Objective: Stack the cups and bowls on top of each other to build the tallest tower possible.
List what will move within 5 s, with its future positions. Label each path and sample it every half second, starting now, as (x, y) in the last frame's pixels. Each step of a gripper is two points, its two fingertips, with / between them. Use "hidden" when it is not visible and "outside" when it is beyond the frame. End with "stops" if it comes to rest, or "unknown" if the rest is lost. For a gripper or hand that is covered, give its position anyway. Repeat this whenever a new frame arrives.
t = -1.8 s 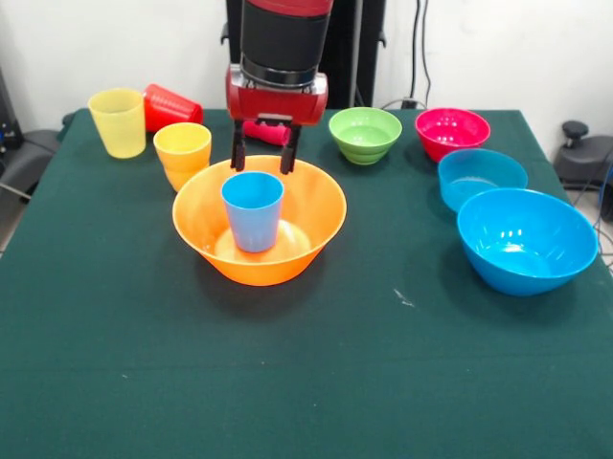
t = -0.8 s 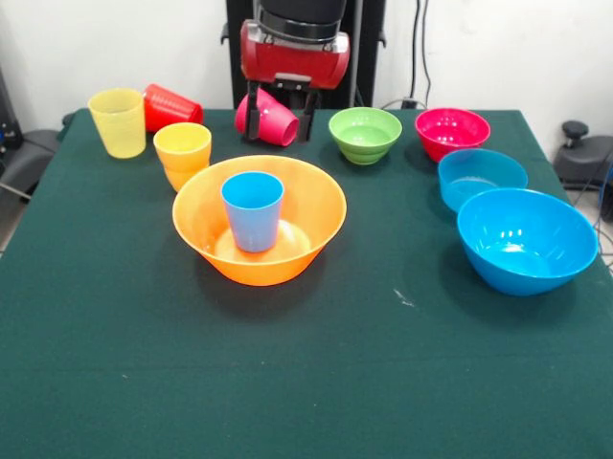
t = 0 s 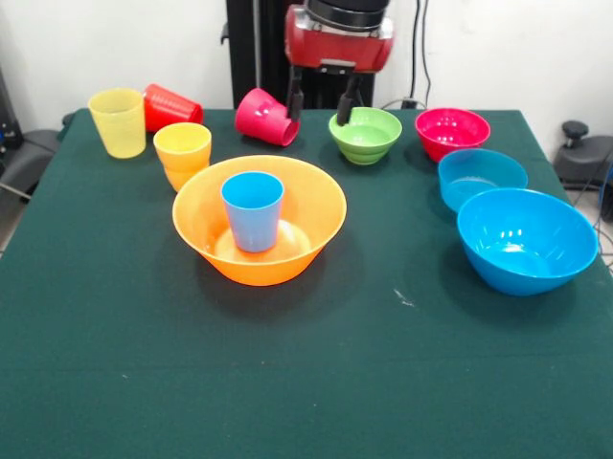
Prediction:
gripper: (341, 124)/(305, 121) (389, 117)/(353, 115) (425, 115)/(387, 114) (446, 118)/(407, 117) (458, 141)/(418, 142) (468, 151)/(426, 152) (474, 176)/(432, 177) (471, 199)/(431, 199) (472, 205)/(434, 206) (474, 208)/(436, 210) (488, 211)/(450, 213)

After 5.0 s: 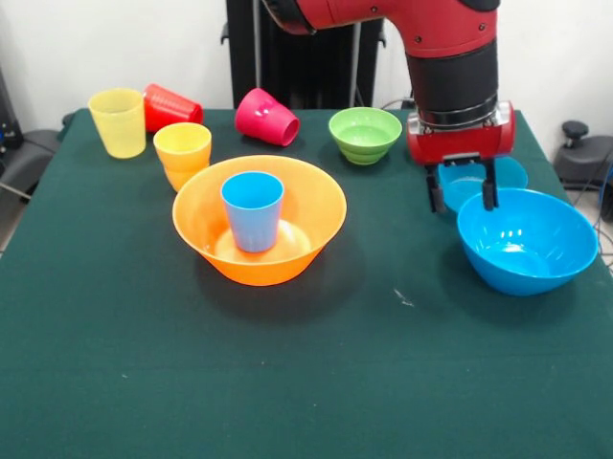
large blue bowl: (527, 241) (527, 241) (527, 241) (527, 241) (527, 241) (526, 240) (514, 232) (509, 234) (502, 235) (495, 235) (494, 235)
gripper: (488, 211)/(449, 213) (500, 207)/(462, 210) (497, 209)/(460, 212) (485, 216)/(450, 218) (481, 219)/(446, 219) (467, 226)/(433, 226) (457, 231)/(424, 230) (449, 228)/(417, 227) (446, 225)/(414, 223) (431, 225)/(431, 225) (430, 224)/(430, 224)

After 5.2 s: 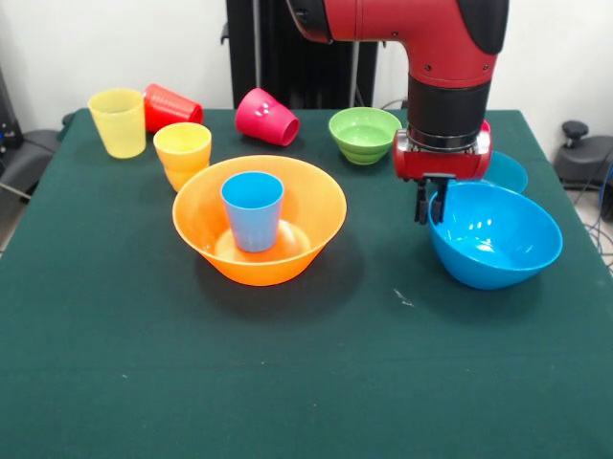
large blue bowl: (494, 235) (488, 235) (485, 210) (486, 183) (466, 164) (433, 149) (420, 132) (419, 113) (404, 93) (376, 75) (371, 60)
gripper: (430, 224)/(430, 224) (429, 222)/(429, 222) (425, 196)/(425, 196) (425, 162)/(425, 162) (407, 142)/(407, 142) (370, 126)/(370, 126) (352, 111)/(352, 111) (356, 94)/(356, 94) (339, 73)/(339, 73) (313, 60)/(313, 60) (306, 48)/(306, 48)

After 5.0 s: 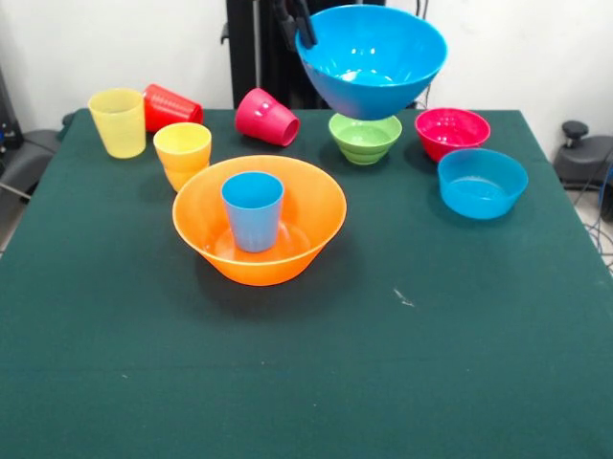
large blue bowl: (371, 60) (393, 54) (398, 51) (393, 37) (389, 29) (377, 36) (341, 45) (310, 51) (292, 50) (275, 39) (277, 36)
gripper: (306, 48)/(306, 48) (324, 42)/(324, 42) (332, 41)/(332, 41) (323, 29)/(323, 29) (321, 23)/(321, 23) (310, 35)/(310, 35) (276, 36)/(276, 36) (243, 40)/(243, 40) (225, 37)/(225, 37) (204, 26)/(204, 26) (207, 22)/(207, 22)

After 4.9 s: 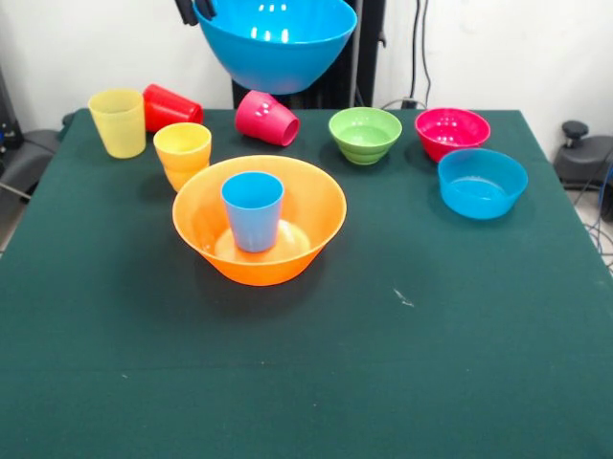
large blue bowl: (275, 34) (284, 44) (285, 57) (287, 66) (286, 67) (285, 67) (284, 68) (283, 69) (286, 71) (284, 72) (282, 73)
gripper: (206, 21)/(206, 21) (218, 35)/(218, 35) (222, 52)/(222, 52) (222, 60)/(222, 60) (222, 62)/(222, 62) (220, 62)/(220, 62) (219, 62)/(219, 62) (218, 63)/(218, 63) (223, 67)/(223, 67) stops

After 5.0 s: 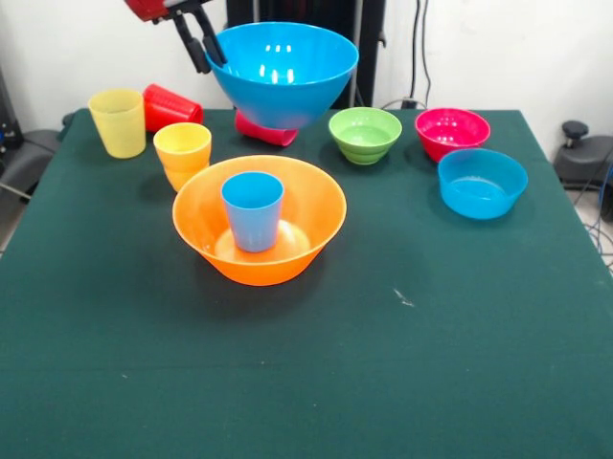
large blue bowl: (282, 74) (281, 86) (276, 98) (270, 101) (268, 101) (259, 103) (248, 104) (246, 104) (250, 107) (266, 115) (276, 123)
gripper: (219, 68)/(219, 68) (218, 82)/(218, 82) (213, 96)/(213, 96) (207, 99)/(207, 99) (207, 99)/(207, 99) (198, 99)/(198, 99) (186, 100)/(186, 100) (184, 101)/(184, 101) (187, 103)/(187, 103) (205, 117)/(205, 117) (216, 125)/(216, 125)

